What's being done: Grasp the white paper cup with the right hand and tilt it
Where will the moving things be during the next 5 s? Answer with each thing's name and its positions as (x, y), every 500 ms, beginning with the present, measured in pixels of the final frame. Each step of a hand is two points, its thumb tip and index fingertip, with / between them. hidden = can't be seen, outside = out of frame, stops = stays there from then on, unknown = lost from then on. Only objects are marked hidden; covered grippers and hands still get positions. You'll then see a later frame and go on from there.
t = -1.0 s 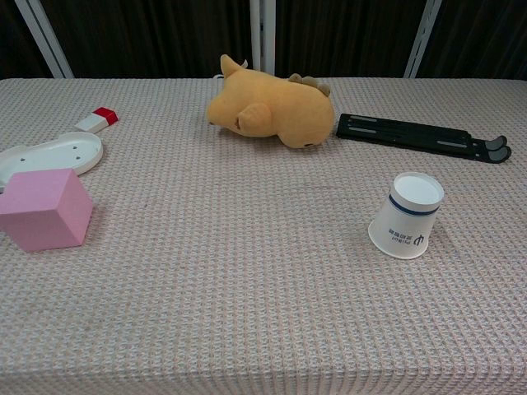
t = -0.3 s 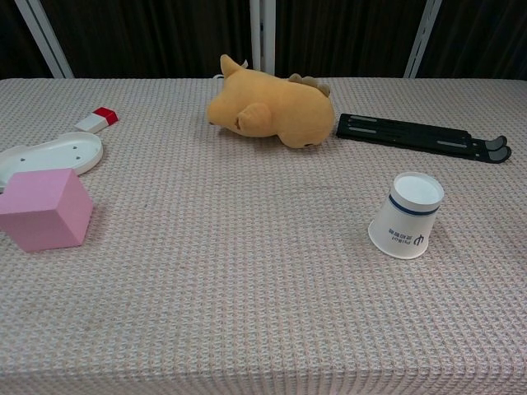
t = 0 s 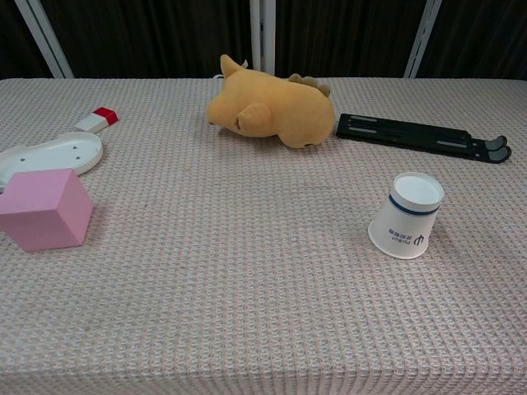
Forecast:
white paper cup: (406, 216) (406, 216) (406, 216) (406, 214) (399, 183) (384, 177) (393, 214) (392, 214) (392, 213) (385, 202) (370, 175)
right robot hand: outside (497, 207)/(396, 109) (438, 235)/(339, 158) (428, 234)/(347, 175) (415, 197)/(381, 159) (396, 186)/(385, 142) (416, 216)/(382, 130) (424, 232)/(354, 141) (402, 246)/(327, 173) (391, 229)/(343, 173) (369, 200)/(346, 142)

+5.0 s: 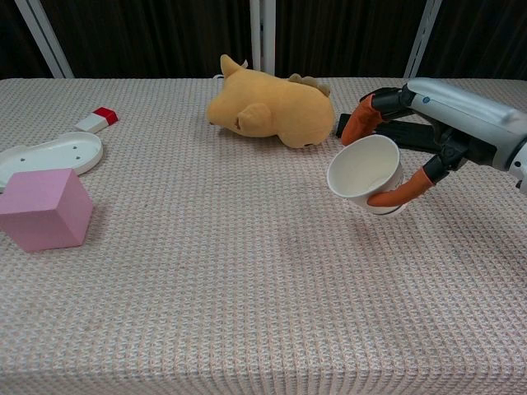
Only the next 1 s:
white paper cup: (369, 174) (383, 186) (387, 198)
right robot hand: (368, 201)/(344, 142) (383, 195)/(369, 143) (392, 219)/(376, 118)

